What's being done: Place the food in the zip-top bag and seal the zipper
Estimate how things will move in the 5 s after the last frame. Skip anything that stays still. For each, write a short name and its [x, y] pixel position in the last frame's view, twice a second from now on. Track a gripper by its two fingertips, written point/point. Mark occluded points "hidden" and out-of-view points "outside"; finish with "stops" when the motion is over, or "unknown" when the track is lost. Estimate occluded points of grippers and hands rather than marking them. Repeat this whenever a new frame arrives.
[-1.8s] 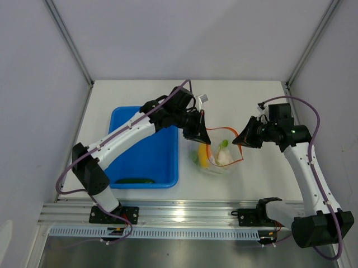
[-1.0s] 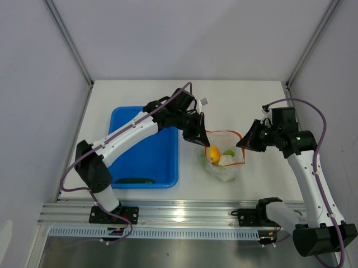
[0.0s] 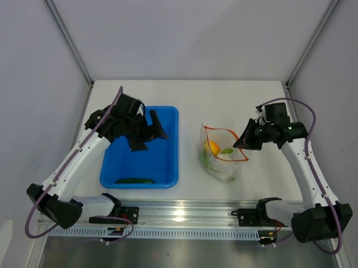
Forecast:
dark green cucumber: [135, 181] [135, 181] [135, 181] [135, 180] [136, 177] [136, 175] [136, 179] [137, 179] [138, 171] [141, 156] [159, 136]
robot's left gripper: [149, 148]/[167, 138] [141, 167]/[158, 155] [141, 184]/[156, 171] [149, 185]/[164, 173] [156, 183]/[162, 178] [154, 159]/[154, 159] [138, 176]/[154, 164] [140, 189]/[153, 176] [148, 179]/[153, 173] [146, 173]/[152, 168] [162, 146]/[169, 142]
robot's right gripper: [234, 146]/[234, 146] [231, 148]/[231, 148] [228, 148]/[228, 148] [228, 147]/[228, 147] [228, 147]/[228, 147] [228, 146]/[228, 146] [227, 146]/[227, 146] [227, 146]/[227, 146] [227, 145]/[227, 145] [227, 145]/[227, 145] [227, 142]/[227, 142]

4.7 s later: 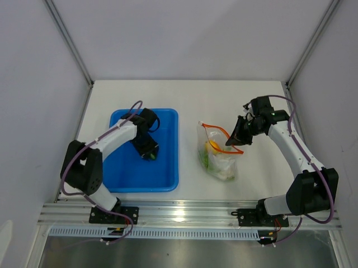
dark green cucumber: [144, 147] [172, 129] [195, 123] [207, 135] [208, 144] [211, 149] [212, 152] [209, 157] stops
robot's left gripper: [150, 160]/[156, 156] [179, 140]/[185, 137] [202, 140]/[206, 135] [213, 151]/[216, 144] [213, 159]/[218, 152] [218, 164]/[224, 158] [217, 163]/[224, 155] [211, 160]/[223, 146] [198, 145]/[208, 133] [187, 146]/[197, 142] [185, 137]/[198, 133]
robot's right gripper: [226, 144]/[226, 144] [226, 139]/[226, 139] [226, 138]/[226, 138] [226, 137]/[226, 137] [227, 137]/[227, 137] [227, 136]/[227, 136] [227, 136]/[227, 136] [228, 136]/[228, 136] [228, 137]/[228, 137] [229, 138]/[229, 138] [229, 141]/[229, 141]

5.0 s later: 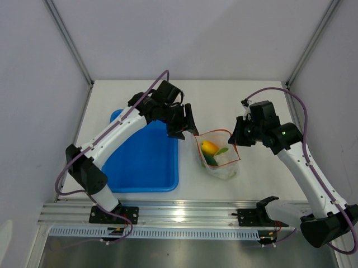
clear zip-top bag with orange zipper: [217, 154] [217, 154] [218, 155] [218, 155] [218, 155] [220, 154] [224, 153] [224, 153] [210, 155] [210, 178] [200, 183]
dark green cucumber: [210, 159] [210, 160] [210, 160] [210, 160] [210, 160] [212, 159] [218, 156] [219, 154] [210, 157] [208, 178] [194, 180]
yellow-orange mango: [210, 148] [210, 148] [210, 148] [210, 149] [210, 149] [211, 147] [216, 144] [216, 142] [204, 142] [212, 159] [202, 165]
white cauliflower with green leaves: [222, 159] [222, 159] [222, 159] [222, 159] [222, 159] [223, 159] [227, 158] [227, 157] [214, 158] [211, 181] [202, 185]
robot's left gripper: [185, 138]/[198, 134] [190, 135]/[201, 131] [201, 134]/[203, 133] [184, 136]/[195, 131] [189, 143]/[200, 134] [200, 140]/[207, 132] [208, 137]/[208, 136] [213, 126]/[213, 126] [205, 131]/[205, 131] [208, 148]/[208, 148] [198, 156]/[198, 157]
robot's right gripper: [229, 141]/[229, 141] [229, 142]/[229, 142] [230, 143]/[230, 143] [231, 143]/[231, 143] [231, 143]/[231, 143] [231, 143]/[231, 143] [232, 143]/[233, 143] [223, 140]/[238, 140] [221, 133]/[233, 132] [210, 143]/[221, 138] [209, 156]/[214, 148]

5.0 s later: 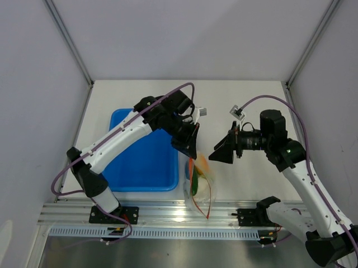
clear zip-top bag with orange zipper: [200, 183] [199, 181] [200, 176] [198, 173] [192, 176] [191, 177] [191, 177] [194, 177] [195, 176] [193, 177] [190, 188]
dark green cucumber: [194, 180] [192, 176] [195, 173] [192, 169] [185, 171] [184, 172] [184, 172] [187, 171] [192, 170] [193, 175] [191, 188]
yellow-orange mango: [202, 165] [198, 165] [201, 162] [199, 161] [198, 161] [198, 161] [198, 161] [198, 161] [200, 160] [202, 161] [204, 178]
white cauliflower with green leaves: [201, 185] [200, 183] [203, 181] [201, 179] [197, 182] [197, 182] [197, 182] [198, 181] [199, 180] [197, 182] [194, 203]
robot's left gripper: [195, 158]/[195, 158] [189, 155]/[190, 155] [195, 146]/[195, 146] [187, 143]/[201, 145] [169, 152]/[190, 152] [154, 157]/[176, 153] [171, 163]/[191, 157] [180, 171]/[189, 168] [191, 162]/[191, 162] [196, 165]/[196, 165] [193, 178]/[193, 178]
robot's right gripper: [209, 157]/[214, 148] [203, 150]/[210, 146] [211, 146]/[219, 146] [211, 155]/[211, 155] [208, 159]/[208, 159] [206, 160]/[206, 160] [202, 163]/[202, 163] [200, 164]/[200, 164] [211, 157]/[211, 157] [207, 152]/[215, 149] [205, 149]/[206, 140]

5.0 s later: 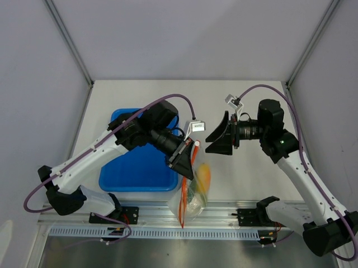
clear zip-top bag with orange zipper: [190, 188] [195, 191] [195, 187] [201, 184] [203, 181] stops
dark green cucumber: [191, 189] [195, 191] [195, 189] [200, 185] [203, 183] stops
yellow-orange mango: [204, 178] [210, 180] [211, 175] [218, 177] [223, 181] stops
white cauliflower with green leaves: [194, 204] [197, 205] [196, 199] [199, 197] stops
robot's left gripper: [193, 178]/[193, 178] [194, 182]/[194, 182] [195, 180]/[195, 180] [198, 173]/[200, 174] [201, 146]/[209, 148] [211, 149]/[217, 148] [213, 151]/[215, 151] stops
robot's right gripper: [205, 149]/[205, 140] [200, 161]/[195, 152] [199, 164]/[199, 164] [199, 165]/[199, 165] [207, 165]/[207, 165] stops

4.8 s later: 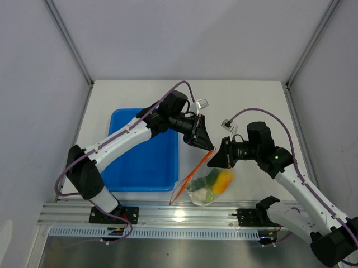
dark green cucumber: [204, 183] [204, 183] [204, 183] [204, 183] [203, 182] [201, 180] [200, 179] [200, 177] [198, 177] [197, 177] [195, 176]
yellow-orange mango: [223, 181] [223, 181] [223, 181] [223, 181] [221, 181] [219, 179] [218, 178] [220, 177] [218, 173] [214, 170] [214, 170]
robot's left gripper: [212, 149]/[213, 149] [212, 150]/[214, 149] [213, 150]/[214, 150] [212, 152]/[213, 151] [212, 152]/[213, 152] [212, 151]/[213, 151] [212, 151]/[212, 151] [209, 153]/[209, 153] [207, 154]/[208, 154] stops
robot's right gripper: [207, 164]/[207, 164] [207, 164]/[207, 164] [207, 164]/[207, 164] [207, 165]/[207, 165] [209, 160]/[211, 158] [208, 159]/[208, 158] [209, 155]/[209, 155] [212, 150]/[212, 150] [212, 149]/[214, 149] [210, 144]/[215, 143] [210, 140]/[214, 138]

